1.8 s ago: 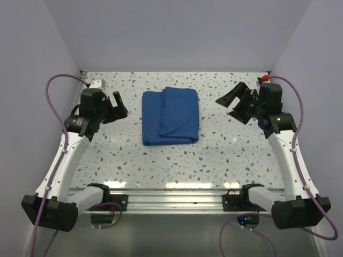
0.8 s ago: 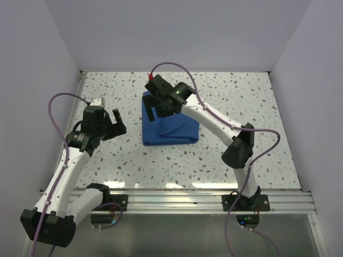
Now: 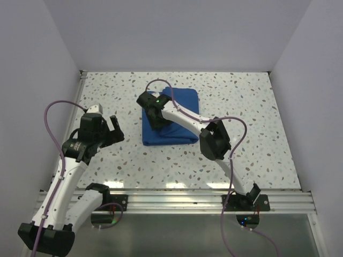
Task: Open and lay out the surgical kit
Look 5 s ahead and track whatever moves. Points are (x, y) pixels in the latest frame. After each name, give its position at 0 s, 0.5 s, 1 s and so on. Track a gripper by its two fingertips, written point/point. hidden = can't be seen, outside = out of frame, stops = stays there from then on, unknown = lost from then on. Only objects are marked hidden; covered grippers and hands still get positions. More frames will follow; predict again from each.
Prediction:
blue surgical drape: (170, 117) (170, 117) (177, 113) (191, 119) (191, 119) (191, 119) (191, 119) (179, 118) (174, 118) stops
robot's left gripper: (104, 140)/(123, 134) (106, 141)/(125, 136) (107, 141)/(126, 136) (126, 123)/(144, 120) (181, 128)/(198, 133) (183, 137)/(189, 139) (174, 120)/(174, 120) (100, 127)/(119, 123) (108, 99)/(127, 95) (115, 99)/(128, 96) (125, 85)/(138, 82)
robot's right gripper: (159, 127)/(169, 123) (167, 125)/(167, 124) (207, 100)/(207, 100) (225, 126)/(244, 125) (238, 113)/(259, 115) (239, 121)/(261, 123) (236, 122)/(257, 123) (230, 122)/(251, 121) (229, 122)/(250, 121) (230, 122)/(251, 121) (226, 120)/(247, 119)

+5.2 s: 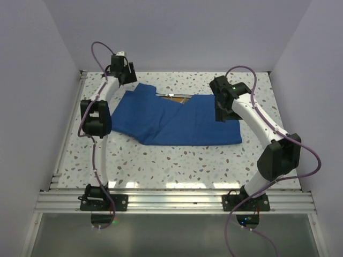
blue surgical drape: (174, 118) (174, 118) (174, 118) (174, 118) (173, 116) (175, 119) (168, 121) (165, 126) stops
robot's left gripper: (125, 82)/(135, 79) (121, 95)/(130, 94) (127, 94)/(128, 94) (129, 94)/(129, 94) (135, 77)/(135, 77) (132, 117)/(132, 117) (113, 149)/(113, 149) (107, 159)/(107, 159) (108, 158)/(108, 158) (107, 156)/(107, 156) (104, 156)/(104, 156)
robot's right gripper: (226, 121)/(246, 120) (223, 120)/(242, 119) (223, 121)/(242, 120) (223, 121)/(242, 120) (219, 107)/(239, 107) (213, 97)/(233, 97) (209, 103)/(229, 108) (185, 103)/(202, 110) (200, 108)/(218, 116) (199, 117)/(217, 124) (208, 128)/(209, 129)

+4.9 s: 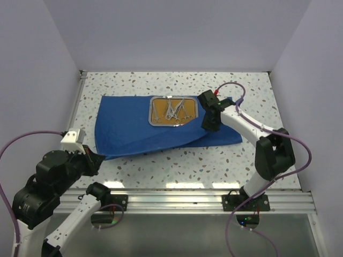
blue surgical drape: (165, 126) (166, 129) (173, 136) (175, 141) (177, 146) (177, 146) (177, 146) (177, 145) (176, 144) (173, 141) (172, 140)
robot's left gripper: (104, 156)/(104, 156) (101, 152)/(101, 152) (106, 145)/(106, 145) (97, 123)/(119, 126) (103, 112)/(124, 110) (89, 110)/(105, 104) (101, 117)/(114, 112) (104, 114)/(108, 112) (109, 105)/(109, 105) (109, 94)/(109, 94) (109, 98)/(109, 98)
robot's right gripper: (207, 128)/(211, 130) (212, 129)/(212, 129) (221, 171)/(223, 171) (209, 157)/(227, 166) (212, 120)/(231, 126) (237, 104)/(251, 112) (231, 104)/(245, 112) (235, 106)/(237, 108) (233, 101)/(233, 101) (234, 88)/(244, 98) (231, 105)/(241, 114)

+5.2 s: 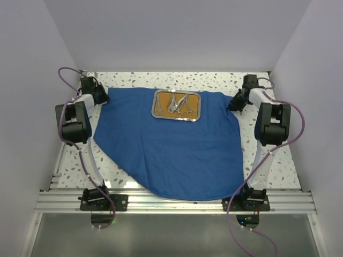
blue surgical drape: (172, 140) (177, 132) (180, 129) (181, 127) (181, 127) (181, 127) (181, 127) (180, 128) (179, 130) (178, 132) (178, 133)
steel tray with orange liner: (176, 105) (178, 100) (180, 96) stops
steel ring-handled forceps: (189, 108) (190, 100) (191, 97) stops
robot's left gripper: (109, 98)/(109, 98) (109, 97)/(109, 97) (112, 90)/(112, 90) (103, 87)/(113, 82) (137, 93)/(147, 92) (152, 127)/(160, 128) (148, 134)/(154, 134) (146, 135)/(146, 135) (111, 155)/(122, 150) (107, 137)/(125, 130) (114, 107)/(129, 104)
robot's right gripper: (228, 110)/(228, 110) (231, 96)/(231, 96) (235, 94)/(235, 94) (235, 86)/(246, 96) (243, 92)/(257, 105) (234, 123)/(250, 134) (232, 129)/(248, 140) (230, 130)/(246, 140) (228, 129)/(245, 139) (228, 126)/(244, 135) (219, 100)/(233, 109)

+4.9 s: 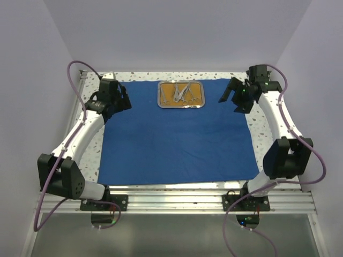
steel tray with orange liner: (181, 94) (181, 94) (181, 94) (181, 94) (186, 94) (198, 94) (208, 94) stops
steel ring-handled forceps: (192, 95) (192, 95) (192, 95) (192, 95) (198, 95) (209, 95) (220, 96) stops
robot's left gripper: (112, 108)/(127, 104) (125, 102)/(137, 98) (127, 102)/(138, 99) (126, 100)/(136, 97) (123, 105)/(133, 102) (123, 103)/(133, 99) (123, 103)/(132, 100) (122, 101)/(132, 97) (121, 108)/(131, 104) (120, 110)/(130, 106) (120, 113)/(130, 109)
robot's right gripper: (220, 102)/(234, 111) (209, 93)/(213, 95) (202, 101)/(206, 103) (202, 104)/(203, 104) (204, 104)/(205, 104) (224, 104)/(224, 104) (230, 103)/(238, 107) (234, 86)/(248, 92) (214, 86)/(227, 88) (216, 93)/(228, 95) (216, 98)/(224, 98)

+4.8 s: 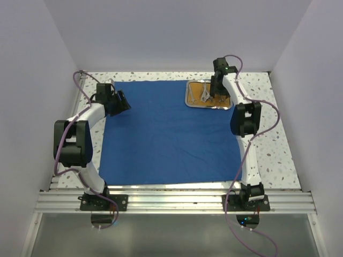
steel ring-handled forceps: (220, 96) (220, 97) (220, 97) (226, 92) (226, 128) (228, 154) (223, 159) stops
robot's left gripper: (120, 111)/(130, 107) (120, 113)/(130, 109) (121, 114)/(130, 110) (122, 111)/(131, 107) (123, 111)/(132, 107) (126, 110)/(135, 106) (127, 107)/(136, 103) (128, 106)/(137, 102) (127, 107)/(136, 103) (126, 110)/(135, 106) (126, 110)/(135, 107)
robot's right gripper: (215, 97)/(226, 98) (219, 97)/(219, 97) (220, 97)/(220, 97) (228, 84)/(228, 84) (225, 120)/(225, 120) (231, 153)/(231, 153) (218, 151)/(232, 151) (205, 90)/(219, 91) (213, 95)/(222, 97) (207, 99)/(215, 101) (207, 99)/(214, 101)

